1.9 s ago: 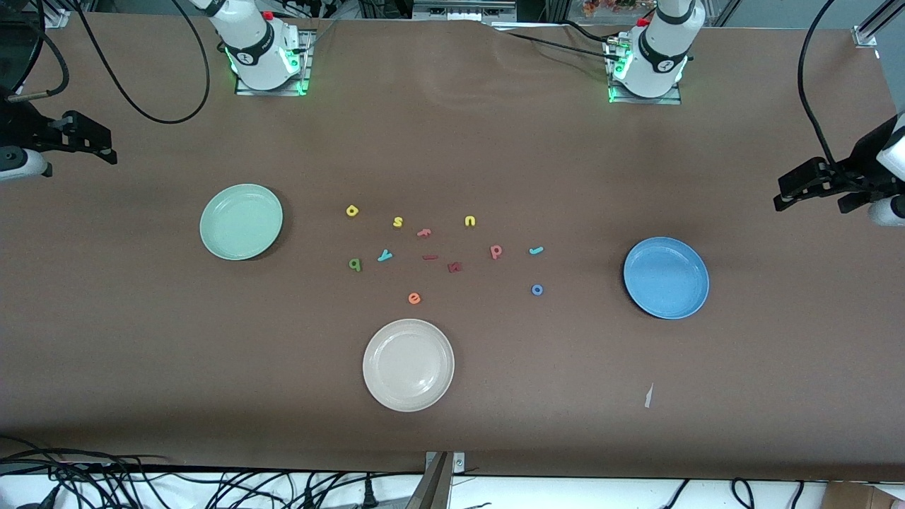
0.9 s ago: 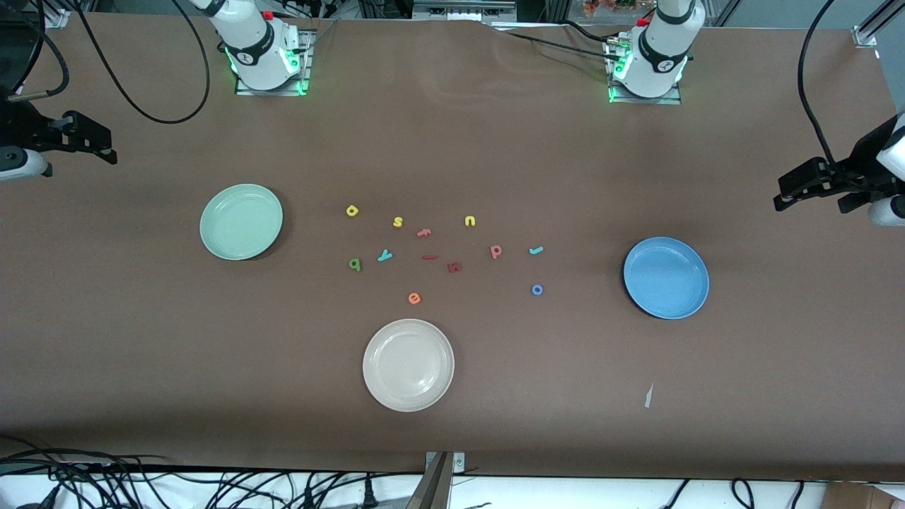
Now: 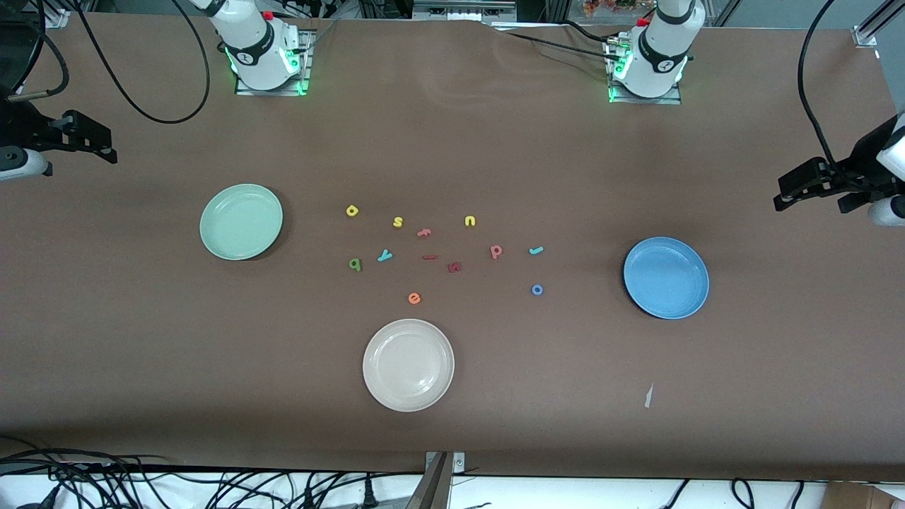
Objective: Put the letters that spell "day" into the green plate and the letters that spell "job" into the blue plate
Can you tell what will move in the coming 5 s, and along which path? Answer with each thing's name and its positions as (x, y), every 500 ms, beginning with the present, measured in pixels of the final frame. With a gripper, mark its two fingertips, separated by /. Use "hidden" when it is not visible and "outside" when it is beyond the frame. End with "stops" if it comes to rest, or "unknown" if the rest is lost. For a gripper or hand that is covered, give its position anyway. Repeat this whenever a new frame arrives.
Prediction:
robot's left gripper: (773, 207)/(835, 206) (773, 207)/(835, 206) (773, 207)/(835, 206) (773, 207)/(835, 206) (773, 207)/(835, 206) (773, 207)/(835, 206) (761, 214)/(821, 214) (756, 217)/(815, 217) (748, 218)/(806, 219) (699, 226)/(752, 231) (641, 245)/(689, 254)
robot's right gripper: (54, 170)/(113, 159) (54, 169)/(113, 158) (54, 169)/(113, 158) (54, 169)/(113, 158) (70, 165)/(128, 160) (155, 178)/(208, 185) (292, 217)/(333, 233) (346, 226)/(375, 253) (366, 232)/(389, 260) (378, 239)/(392, 262) (381, 244)/(392, 263)

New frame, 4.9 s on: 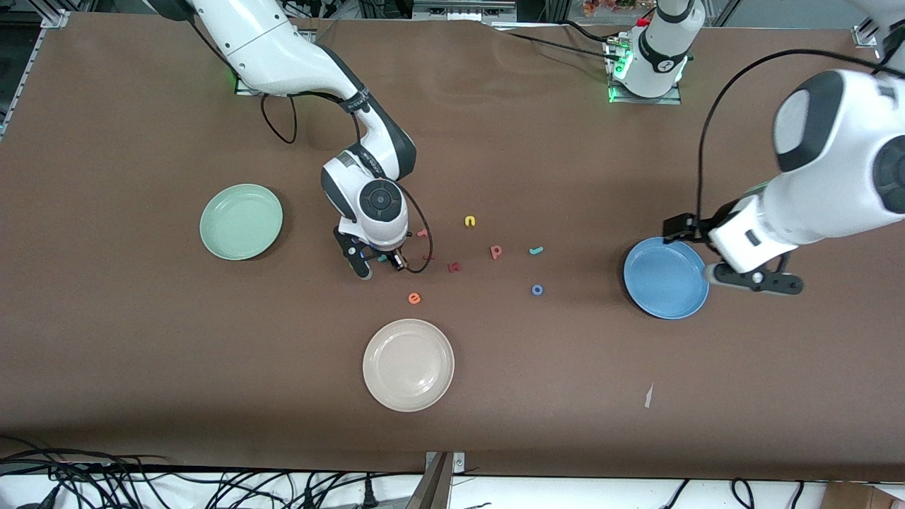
robot's left gripper: (663, 238)/(712, 245) (582, 262)/(624, 274) (540, 257)/(576, 271) (534, 243)/(566, 260) (533, 237)/(563, 256) (533, 233)/(563, 252) (535, 235)/(560, 251) (538, 245)/(549, 252) (538, 250)/(551, 259) stops
robot's right gripper: (382, 243)/(394, 263) (384, 251)/(389, 259) (366, 249)/(372, 257) (310, 239)/(317, 247) (255, 221)/(264, 227) (243, 206)/(266, 220) (293, 219)/(326, 237) (328, 242)/(366, 241) (340, 253)/(367, 249) (346, 260)/(367, 256) (346, 262)/(362, 258)

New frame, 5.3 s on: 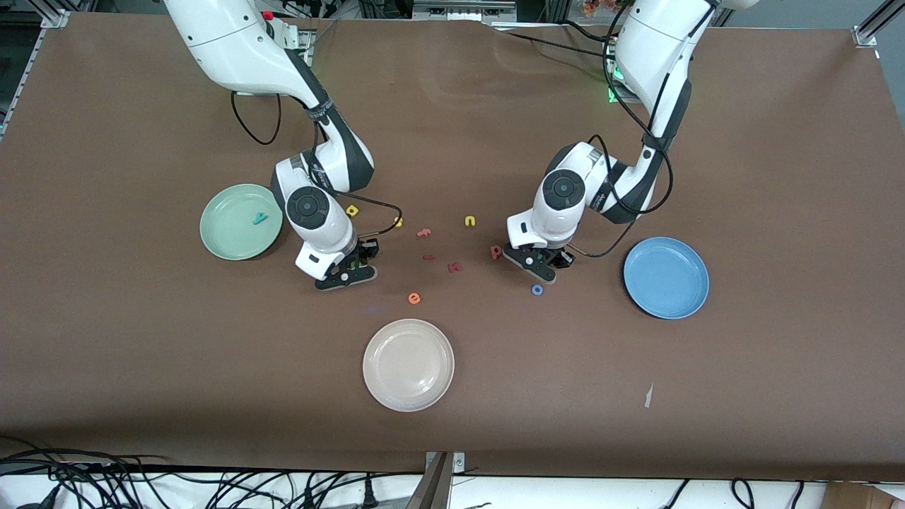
robot's left gripper: (542, 247)/(554, 255) (545, 249)/(550, 252) (569, 265)/(574, 268) (642, 276)/(648, 280) (648, 267)/(665, 277) (571, 274)/(589, 286) (538, 283)/(559, 295) (530, 276)/(553, 288) (532, 272)/(555, 283) (534, 273)/(553, 282) (540, 276)/(550, 282)
robot's right gripper: (347, 265)/(363, 261) (349, 266)/(359, 264) (304, 247)/(316, 245) (244, 217)/(255, 215) (217, 200)/(231, 198) (227, 204)/(264, 200) (301, 203)/(336, 209) (340, 206)/(368, 218) (351, 213)/(360, 217) (315, 211)/(325, 215) (230, 227)/(241, 228)

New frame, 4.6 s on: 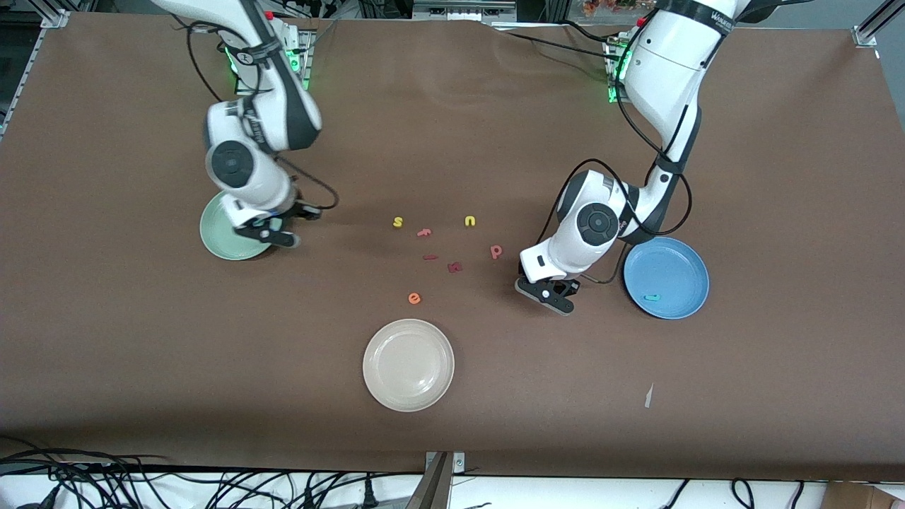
robot's left gripper: (534, 273)/(553, 282) (540, 276)/(550, 282) (540, 277)/(550, 282) (573, 283)/(583, 287) (646, 262)/(657, 266) (669, 252)/(682, 258) (646, 250)/(662, 258) (535, 245)/(553, 253) (499, 243)/(517, 249) (493, 241)/(511, 246) (492, 239)/(512, 244)
robot's right gripper: (297, 214)/(308, 217) (227, 230)/(238, 231) (216, 232)/(247, 233) (187, 210)/(233, 208) (149, 170)/(202, 166) (162, 174)/(215, 169) (142, 181)/(196, 173) (82, 168)/(137, 167) (69, 160)/(125, 160) (73, 174)/(130, 173) (72, 182)/(129, 181)

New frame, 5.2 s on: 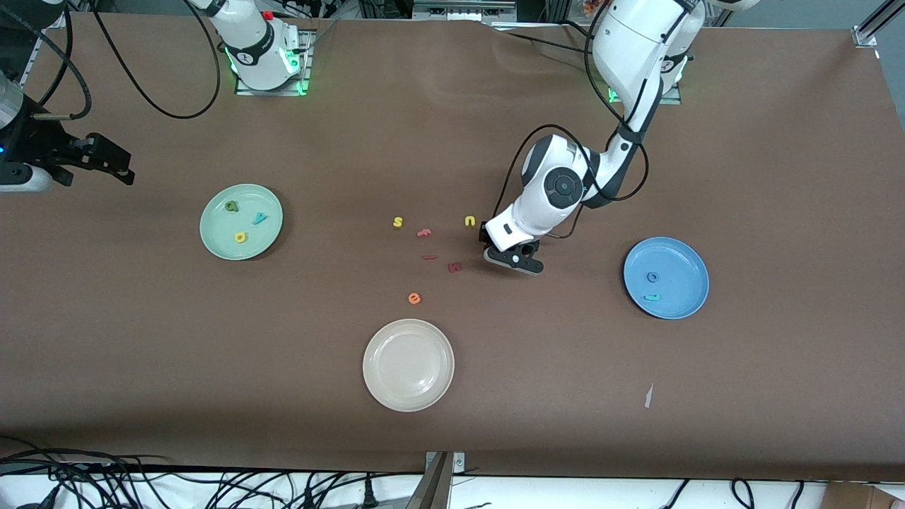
red letter b: hidden hidden hidden hidden hidden hidden (665, 279) (669, 284) (676, 293) (682, 300) (682, 300)
robot's left gripper: (493, 239)/(512, 245) (495, 241)/(512, 245) (496, 241)/(509, 244) (500, 244)/(512, 247) (527, 263)/(540, 266) (616, 265)/(629, 268) (666, 254)/(679, 258) (672, 250)/(706, 262) (710, 249)/(757, 268) (730, 209)/(782, 229) (758, 158)/(815, 176)

